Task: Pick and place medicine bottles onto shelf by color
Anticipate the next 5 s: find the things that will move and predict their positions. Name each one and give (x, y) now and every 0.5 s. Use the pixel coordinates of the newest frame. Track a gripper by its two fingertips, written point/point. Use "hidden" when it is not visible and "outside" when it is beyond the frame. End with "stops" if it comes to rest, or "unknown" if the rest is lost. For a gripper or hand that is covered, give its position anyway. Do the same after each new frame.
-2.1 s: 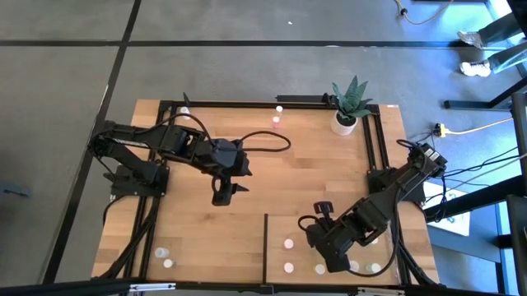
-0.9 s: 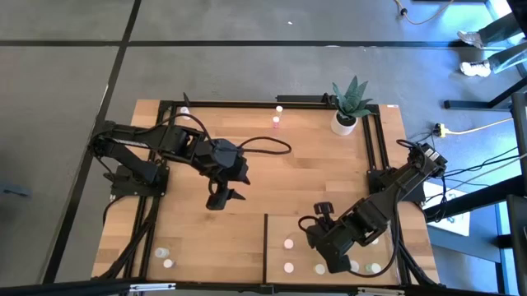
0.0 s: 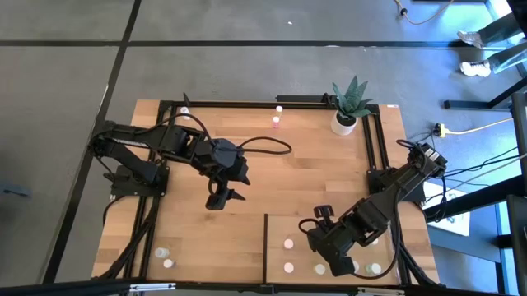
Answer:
robot's left gripper: (249, 186)/(245, 199) (249, 185)/(244, 199) (249, 183)/(245, 197) (244, 173)/(242, 187) (221, 167)/(224, 179) (208, 170)/(213, 182) (202, 165)/(210, 174) (199, 162)/(210, 168) (193, 127)/(205, 129) (183, 110)/(195, 112) (177, 106)/(188, 109)
robot's right gripper: (321, 252)/(317, 239) (320, 252)/(317, 240) (324, 253)/(319, 240) (322, 219)/(320, 206) (312, 195)/(310, 182) (311, 188)/(308, 176) (309, 171)/(310, 160) (306, 167)/(306, 156) (304, 162)/(304, 151) (298, 153)/(299, 141) (295, 135)/(298, 124)

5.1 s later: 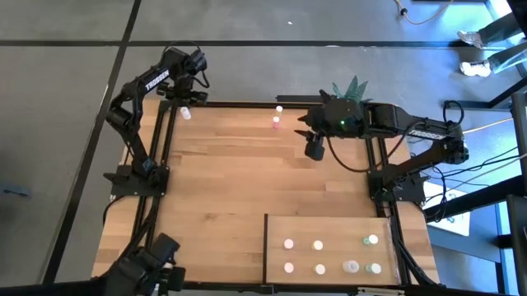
robot's left gripper: (177, 105)/(188, 108) (181, 110)/(191, 112) (181, 106)/(191, 109) (180, 109)/(190, 112) (179, 107)/(190, 110) (180, 110)/(190, 113) (181, 108)/(191, 111) (181, 108)/(190, 111) (182, 109)/(188, 110) (182, 111)/(187, 113) (186, 112)/(190, 114)

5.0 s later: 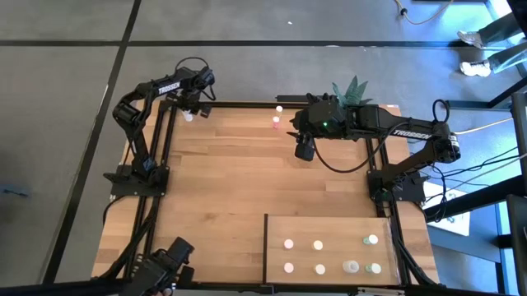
robot's left gripper: (186, 112)/(190, 114) (185, 107)/(189, 109) (184, 111)/(189, 113) (189, 115)/(194, 116) (193, 118)/(197, 120) (195, 117)/(202, 120) (182, 112)/(198, 117) stops

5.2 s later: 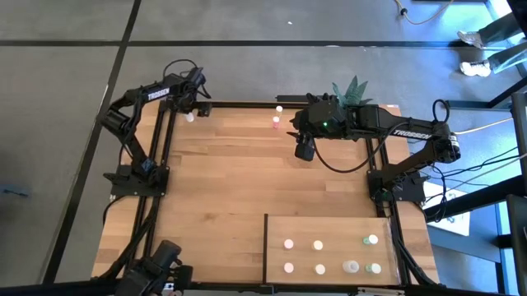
white medicine bottle: (189, 115) (190, 115) (191, 115) (193, 113) (194, 112) (196, 110) (213, 137) (232, 148) (250, 160) (255, 166) (253, 169)
robot's left gripper: (184, 113)/(199, 116) (186, 113)/(200, 116) (186, 113)/(195, 116) (188, 113)/(194, 115) (191, 116)/(197, 118) (195, 110)/(201, 113) (209, 130)/(213, 136) (233, 142)/(235, 148) (249, 155)/(250, 162) (253, 161)/(254, 167) (253, 165)/(254, 171)
robot's right gripper: (288, 132)/(291, 122) (288, 132)/(291, 122) (288, 132)/(291, 122) (288, 132)/(291, 122) (288, 132)/(291, 122) (288, 132)/(291, 122) (288, 132)/(291, 122) (286, 148)/(286, 137) (288, 161)/(286, 151) (293, 171)/(289, 161) (293, 171)/(289, 160)

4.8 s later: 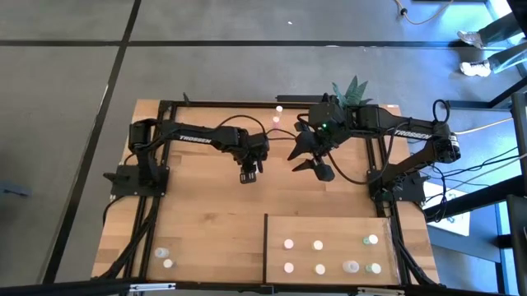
robot's left gripper: (253, 164)/(253, 170) (253, 166)/(254, 172) (252, 169)/(252, 175) (252, 167)/(252, 177) (252, 160)/(253, 173) (248, 146)/(250, 159) (233, 141)/(236, 155) (221, 132)/(227, 146) (217, 130)/(224, 143) stops
robot's right gripper: (293, 171)/(289, 160) (293, 171)/(289, 160) (293, 170)/(288, 160) (292, 170)/(288, 160) (292, 170)/(288, 160) (292, 170)/(288, 160) (291, 170)/(287, 160) (289, 170)/(285, 160) (282, 164)/(280, 153) (275, 164)/(274, 154) (271, 165)/(270, 152)

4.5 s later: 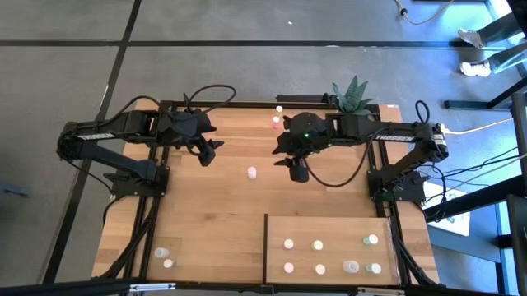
white medicine bottle: (252, 173) (252, 173) (252, 173) (252, 173) (252, 173) (252, 173) (252, 173) (252, 173) (251, 172) (261, 167) (280, 161)
robot's right gripper: (275, 164)/(274, 154) (271, 165)/(270, 152) (257, 177)/(255, 163) (250, 177)/(248, 164) (252, 176)/(250, 164) (253, 177)/(251, 165) (253, 178)/(251, 167) (252, 176)/(251, 169) (250, 176)/(251, 168) (253, 172)/(255, 164) (276, 164)/(279, 155)

